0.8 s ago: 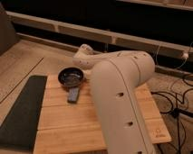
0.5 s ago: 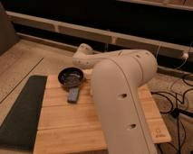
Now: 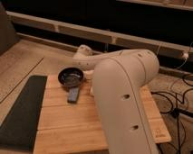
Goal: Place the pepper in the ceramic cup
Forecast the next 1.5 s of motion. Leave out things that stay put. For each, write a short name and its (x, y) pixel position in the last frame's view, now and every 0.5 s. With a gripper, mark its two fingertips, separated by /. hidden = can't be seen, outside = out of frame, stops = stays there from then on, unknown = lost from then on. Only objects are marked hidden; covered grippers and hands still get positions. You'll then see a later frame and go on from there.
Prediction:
robot's right gripper: (85, 70)/(86, 70) (86, 70)/(87, 70) (81, 70)/(92, 70) (80, 70)/(93, 70)

